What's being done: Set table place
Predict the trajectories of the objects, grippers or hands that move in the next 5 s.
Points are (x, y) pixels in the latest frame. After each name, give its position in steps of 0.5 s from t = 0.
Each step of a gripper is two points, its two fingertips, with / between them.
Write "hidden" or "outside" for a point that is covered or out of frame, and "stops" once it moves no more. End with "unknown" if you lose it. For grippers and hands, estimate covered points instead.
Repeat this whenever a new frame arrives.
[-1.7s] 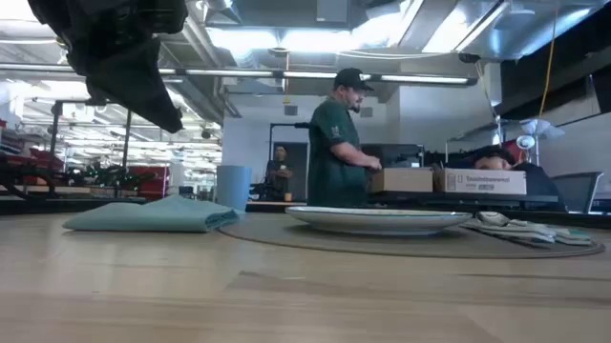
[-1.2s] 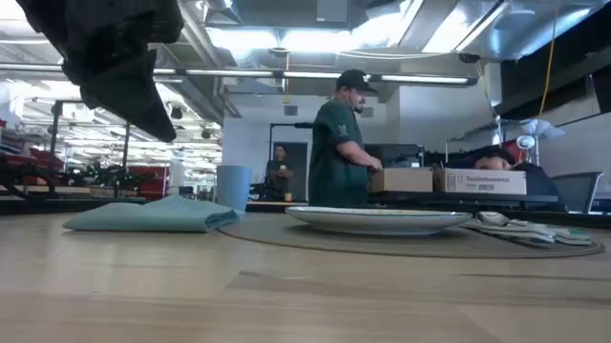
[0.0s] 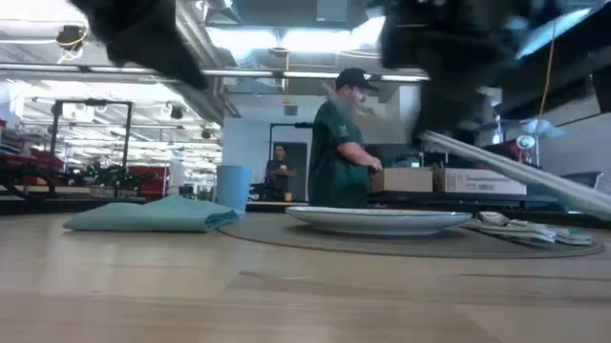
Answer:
fork with teal patterned handle: (453, 147) (346, 121) (246, 109) (180, 154) (175, 199) (174, 207) stops
left gripper: (200, 90)/(207, 86) (180, 54)/(188, 51) (167, 34)/(175, 30) (162, 34)/(170, 30) (160, 33)/(168, 30) (160, 33)/(168, 30) (160, 34)/(168, 30) (155, 42)/(163, 38) (149, 53)/(156, 49) (148, 53)/(156, 49) (158, 89)/(167, 85)
right gripper: (413, 135)/(420, 144) (323, 107)/(337, 116) (239, 94)/(253, 103) (190, 136)/(196, 144) (181, 183)/(189, 190) (179, 185)/(192, 199) (182, 179)/(200, 193) (231, 181)/(246, 187) (350, 172)/(359, 174) (477, 134)/(485, 134) (453, 107)/(458, 111)

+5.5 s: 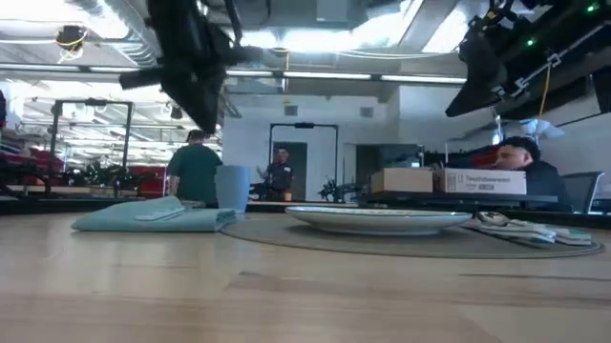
fork with teal patterned handle: (171, 211) (171, 211) (171, 211) (171, 211) (176, 211) (200, 212) (197, 214) (196, 214) (196, 214) (196, 214) (210, 216)
left gripper: (207, 134)/(214, 133) (185, 184)/(192, 184) (188, 185)/(195, 185) (185, 190)/(191, 190) (169, 207)/(175, 207) (199, 208)/(205, 208) (191, 210)/(198, 210) (178, 211)/(186, 211) (162, 212)/(169, 212) (160, 212)/(175, 213) (178, 212)/(199, 211)

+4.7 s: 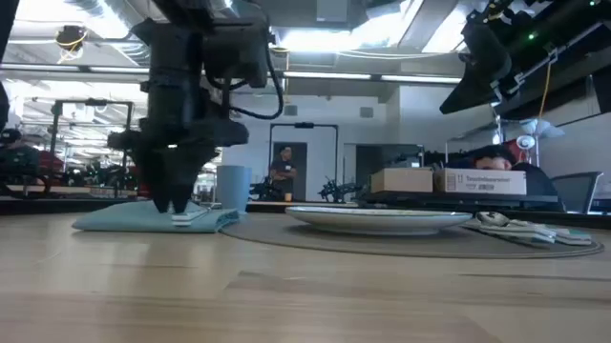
fork with teal patterned handle: (196, 214) (219, 217) (223, 217) (214, 221) (209, 212) (178, 188) (158, 175) (156, 175) (162, 213) stops
folded teal napkin: (157, 216) (157, 216) (157, 216) (155, 216) (172, 216) (179, 216) stops
left gripper: (161, 212)/(180, 213) (189, 212)/(211, 209) (198, 212)/(221, 209) (198, 217)/(221, 217) (218, 212)/(228, 211) (197, 193)/(204, 193) (172, 180)/(178, 180) (172, 182)/(178, 182) (178, 188)/(191, 190) (179, 191)/(196, 191) (179, 210)/(195, 215)

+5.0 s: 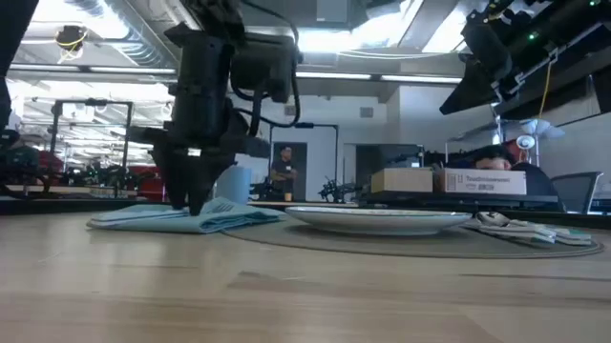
fork with teal patterned handle: (162, 213) (162, 215) (167, 207) (175, 207) (183, 207) (191, 207) (183, 212) stops
left gripper: (179, 210)/(195, 215) (186, 213)/(192, 215) (193, 204)/(199, 205) (199, 205)/(204, 205) (204, 205)/(210, 205) (210, 206)/(216, 206) (205, 211)/(212, 211) (202, 211)/(211, 213) (200, 207)/(211, 209) (205, 197)/(213, 197) (202, 195)/(208, 195)

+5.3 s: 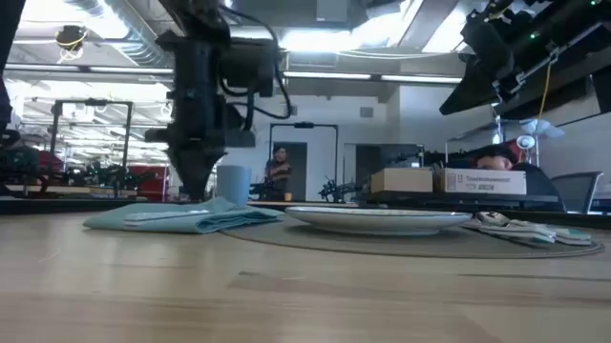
fork with teal patterned handle: (180, 213) (178, 213) (164, 214) stops
folded teal napkin: (180, 216) (176, 216) (155, 216) stops
left gripper: (195, 202)/(200, 202) (169, 214)/(177, 215) (147, 213)/(155, 214) (148, 213)/(156, 214) (190, 195)/(197, 195) (244, 178)/(251, 177) (268, 180)/(274, 178) (277, 199)/(283, 197) (281, 216)/(287, 215) (280, 221)/(285, 220) (273, 215)/(278, 213)
right gripper: (440, 110)/(445, 114) (442, 114)/(447, 118) (442, 114)/(447, 118) (442, 114)/(447, 118) (448, 123)/(453, 126) (449, 143)/(454, 147) (437, 165)/(443, 170) (432, 174)/(437, 178) stops

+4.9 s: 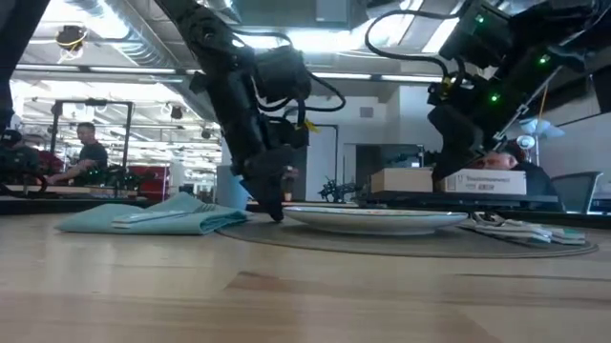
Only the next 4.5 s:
light blue cup: (233, 189) (233, 189) (233, 189) (233, 189) (232, 188) (256, 180) (279, 169) (294, 159) (300, 165) (292, 179)
left gripper: (277, 222)/(283, 220) (256, 187)/(262, 186) (235, 153)/(240, 152) (226, 155)/(231, 153) (225, 173)/(230, 171) (245, 176)/(250, 172) (267, 165)/(272, 161) (283, 152)/(288, 147) (291, 158)/(296, 153) (286, 170)/(290, 165)

